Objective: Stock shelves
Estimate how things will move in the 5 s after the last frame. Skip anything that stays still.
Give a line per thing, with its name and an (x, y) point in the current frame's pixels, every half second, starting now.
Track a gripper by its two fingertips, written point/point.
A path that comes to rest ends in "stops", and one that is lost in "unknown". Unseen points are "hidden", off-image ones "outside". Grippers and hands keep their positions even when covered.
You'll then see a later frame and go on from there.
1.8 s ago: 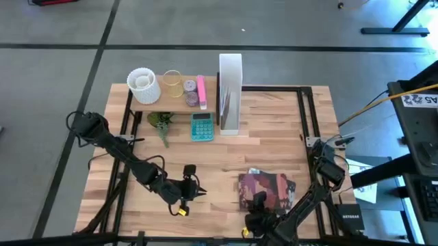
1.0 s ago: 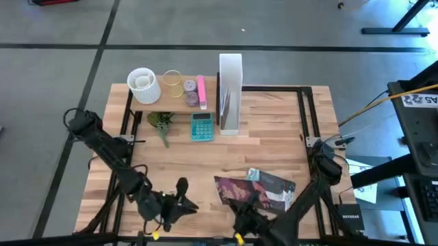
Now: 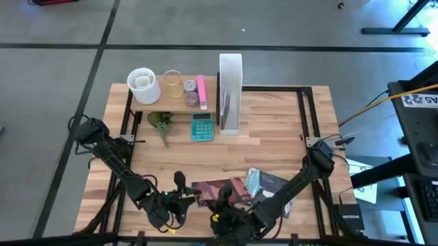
maroon patterned book: (220, 192) (215, 193) (218, 189) (226, 182) (215, 160) (198, 135) (227, 87) (248, 91) (243, 103) (237, 98) (226, 97)
left gripper: (201, 192)/(196, 199) (197, 193)/(193, 198) (193, 195)/(191, 200) (190, 196)/(188, 204) (187, 196)/(186, 204) (185, 195)/(185, 204) (184, 195)/(184, 204) (184, 195)/(183, 203) (185, 193)/(185, 201) stops
right gripper: (206, 201)/(207, 204) (208, 196)/(210, 199) (215, 190)/(217, 193) (225, 183)/(227, 185) (216, 161)/(218, 162) (204, 134)/(205, 135) (234, 96)/(236, 97) (250, 102)/(252, 102) (243, 112)/(245, 112) (236, 106)/(238, 106) (225, 105)/(227, 105)

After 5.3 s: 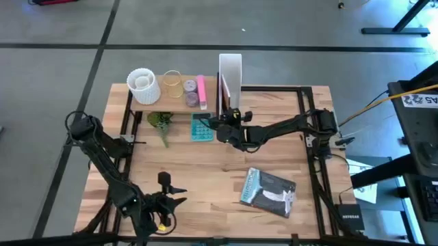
maroon patterned book: (226, 98) (225, 99) (223, 100) (222, 100) (220, 99) (221, 99) (221, 98) (221, 100) (221, 100) (219, 89) (222, 90)
right gripper: (224, 105)/(226, 105) (223, 103)/(225, 103) (222, 102)/(224, 102) (221, 100)/(223, 100) (220, 99)/(222, 99) (220, 100)/(222, 100) (220, 100)/(222, 100) (219, 107)/(221, 107) (217, 108)/(219, 108) (218, 99)/(220, 99) (217, 97)/(222, 96)

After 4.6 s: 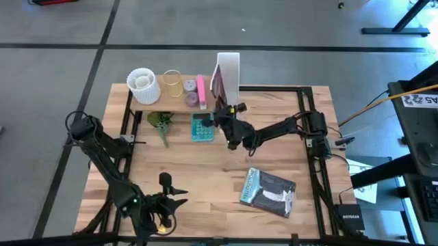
maroon patterned book: (219, 87) (223, 91) (227, 95) (228, 99) (228, 101) stops
black and teal book: (268, 193) (268, 193) (268, 193) (268, 193) (268, 193) (268, 193) (268, 193) (259, 190) (246, 188) (242, 190) (243, 187)
left gripper: (188, 192)/(188, 200) (188, 192)/(188, 200) (188, 192)/(188, 200) (188, 192)/(188, 200) (189, 192)/(189, 200) (194, 189)/(194, 197) (198, 187)/(198, 195) stops
right gripper: (218, 96)/(220, 96) (217, 97)/(223, 96) (217, 97)/(226, 96) (220, 120)/(234, 116) (229, 170)/(242, 162) (244, 198)/(257, 188) (252, 201)/(262, 192) (246, 200)/(251, 194) (237, 204)/(240, 198) (234, 210)/(239, 200) (235, 203)/(237, 201)

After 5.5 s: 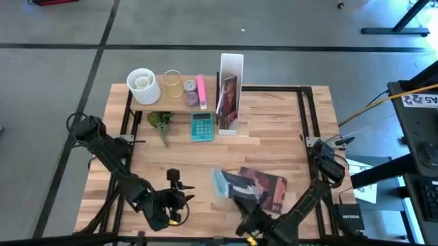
black and teal book: (237, 188) (233, 160) (230, 135) (232, 153) (234, 211) (226, 222) (228, 222) (226, 215) (222, 214) (217, 212) (210, 207)
left gripper: (195, 187)/(194, 195) (192, 187)/(192, 195) (192, 187)/(192, 195) (188, 190)/(188, 197) (183, 214)/(182, 222) (196, 215)/(193, 225) (202, 213)/(198, 227) (204, 207)/(197, 222) (205, 205)/(197, 217) (199, 208)/(193, 213) (194, 203)/(191, 207)
right gripper: (233, 197)/(235, 196) (230, 164)/(233, 163) (224, 141)/(227, 140) (225, 160)/(228, 159) (227, 216)/(229, 214) (220, 228)/(221, 226) (221, 228)/(222, 226) (217, 219)/(219, 216) (217, 219)/(218, 216) (216, 217)/(218, 213) (208, 207)/(215, 200)

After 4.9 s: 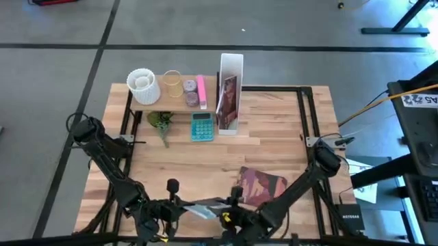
black and teal book: (211, 208) (209, 202) (211, 170) (213, 138) (210, 116) (220, 69) (229, 61) (225, 66) (235, 58) (240, 51) (228, 61)
left gripper: (195, 204)/(191, 208) (192, 198)/(190, 202) (185, 200)/(183, 205) (177, 201)/(176, 207) (175, 201)/(175, 207) (176, 200)/(175, 206) (176, 200)/(175, 206) (177, 199)/(176, 206) (177, 198)/(177, 205) stops
right gripper: (208, 208)/(216, 200) (207, 202)/(212, 202) (215, 177)/(219, 176) (223, 151)/(226, 150) (220, 128)/(223, 127) (225, 90)/(227, 89) (236, 77)/(238, 77) (233, 82)/(235, 82) (240, 75)/(242, 75) (244, 70)/(246, 70) (230, 76)/(232, 76)

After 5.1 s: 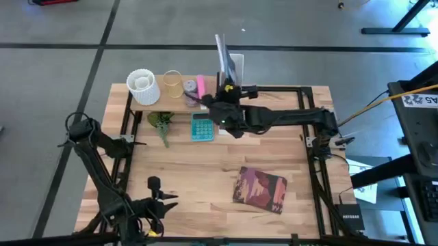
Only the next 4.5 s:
black and teal book: (226, 63) (220, 70) (226, 79) (224, 91) (225, 99) (227, 102) stops
left gripper: (179, 196)/(179, 203) (179, 196)/(179, 203) (179, 196)/(179, 203) (179, 196)/(179, 203) (179, 196)/(179, 203) (179, 196)/(179, 203) (179, 197)/(179, 204) (192, 195)/(193, 201) (221, 183)/(221, 190) (238, 182)/(237, 188)
right gripper: (227, 78)/(229, 78) (222, 85)/(224, 85) (226, 92)/(228, 92) (221, 99)/(223, 99) (222, 105)/(225, 105) (218, 114)/(230, 111) (228, 165)/(241, 158) (244, 203)/(257, 197) (255, 205)/(265, 201) (255, 204)/(267, 201)

